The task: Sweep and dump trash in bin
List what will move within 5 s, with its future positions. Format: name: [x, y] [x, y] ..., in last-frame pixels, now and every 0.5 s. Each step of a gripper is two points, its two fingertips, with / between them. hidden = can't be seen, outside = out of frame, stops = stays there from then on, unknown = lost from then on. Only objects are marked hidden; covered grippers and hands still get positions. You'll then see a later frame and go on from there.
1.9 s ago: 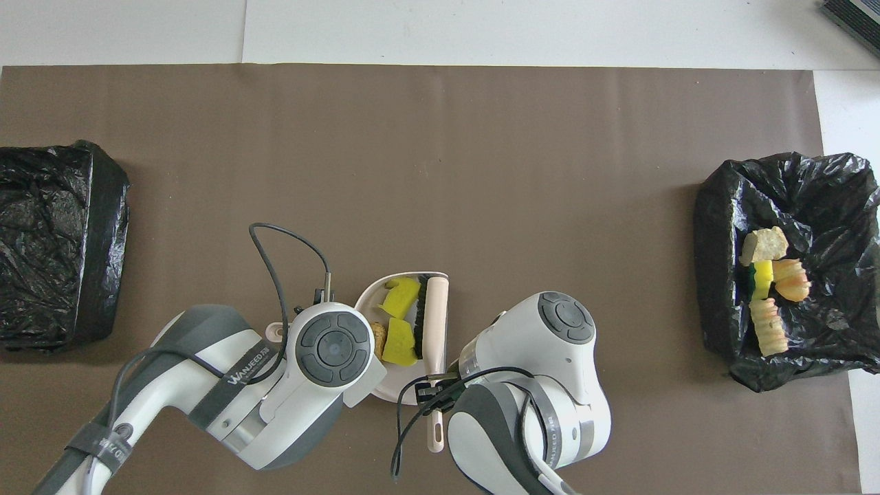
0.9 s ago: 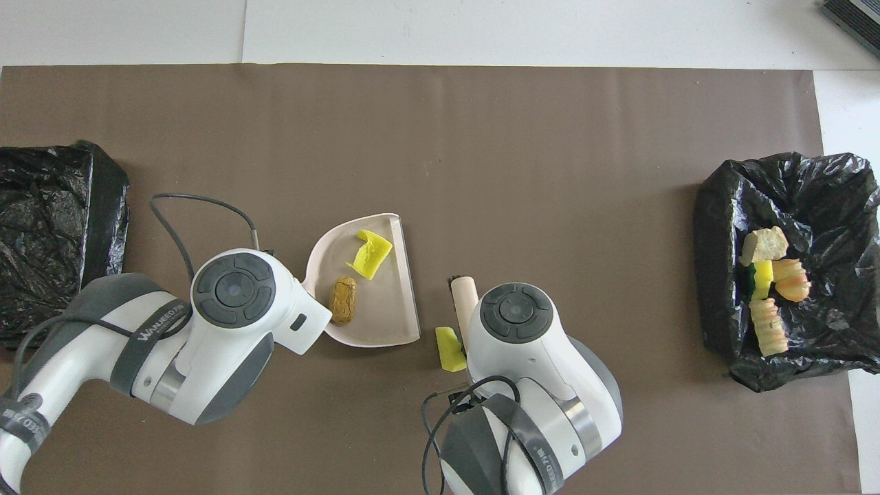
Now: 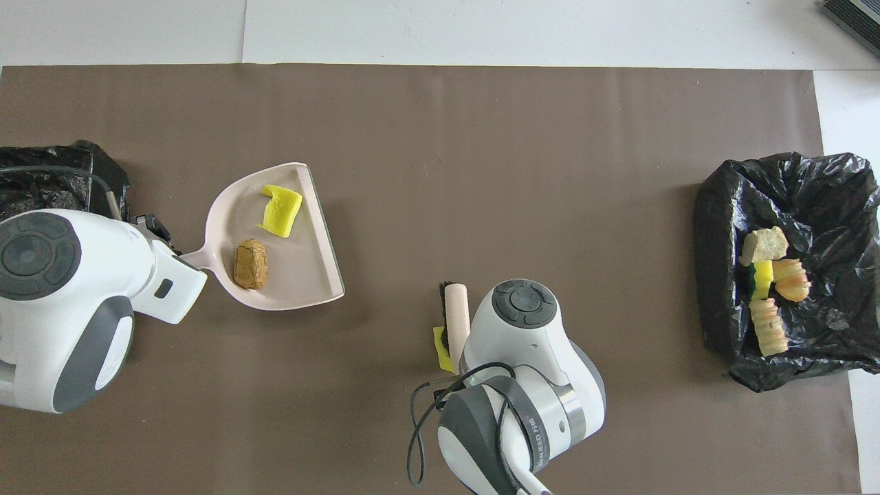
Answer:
beige dustpan: [265, 242] [339, 298] [392, 316] [385, 312] [378, 299] [333, 277] [73, 225] hidden hidden hidden hidden
beige hand brush: [462, 367] [526, 355] [477, 368] [465, 367] hidden hidden hidden hidden [454, 417] stops
yellow sponge piece: [280, 210] [357, 268] [411, 286] [404, 282] [396, 269] [350, 247] [98, 191] [57, 205] [19, 226] [0, 247] [0, 247]
yellow sponge piece: [447, 349] [496, 334] [449, 342] [428, 341] [421, 327] [376, 306] [132, 256] [87, 268] [41, 285] [16, 286] [15, 287]
brown food nugget: [250, 264] [324, 315] [383, 331] [375, 329] [370, 317] [323, 298] [72, 256] hidden hidden [0, 319] hidden
left gripper: [187, 253]/[191, 267] [273, 300]/[276, 313] [332, 320]/[335, 334] [325, 316]/[327, 330] [316, 305]/[320, 319] [304, 293]/[308, 307] outside outside outside outside outside
right gripper: [457, 393]/[470, 392] [525, 382]/[539, 380] [475, 395]/[488, 392] [462, 393]/[476, 391] [465, 386]/[479, 384] [466, 388]/[480, 387] [456, 441]/[469, 441] [453, 433]/[470, 433] [453, 412]/[476, 412] [537, 365]/[566, 365] [715, 302]/[749, 302]

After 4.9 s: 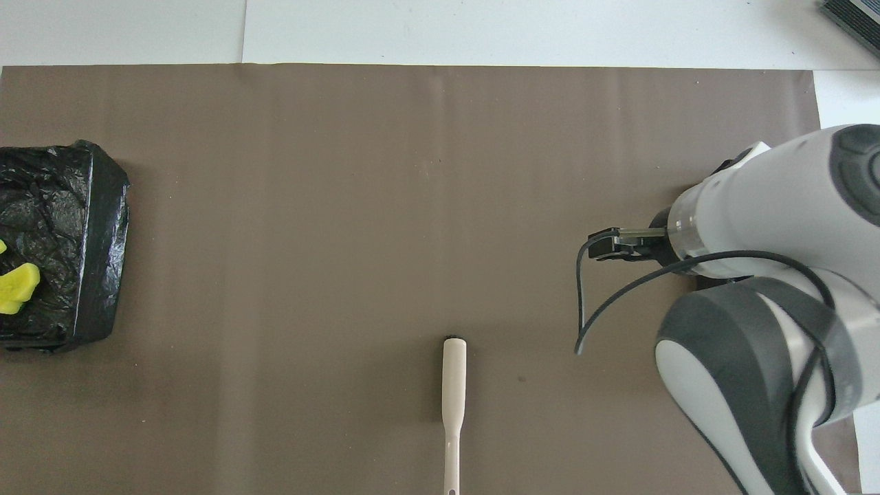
beige dustpan: hidden [22, 223] [172, 183] [319, 165] [420, 165] [437, 170] [452, 191] stops
left gripper: outside outside [96, 220]/[106, 234] [274, 222]/[288, 231] [401, 228]/[416, 231] [425, 234]/[440, 235] [444, 242]/[459, 242] [440, 242]/[463, 242] [424, 225]/[453, 229] [247, 187]/[284, 196] outside

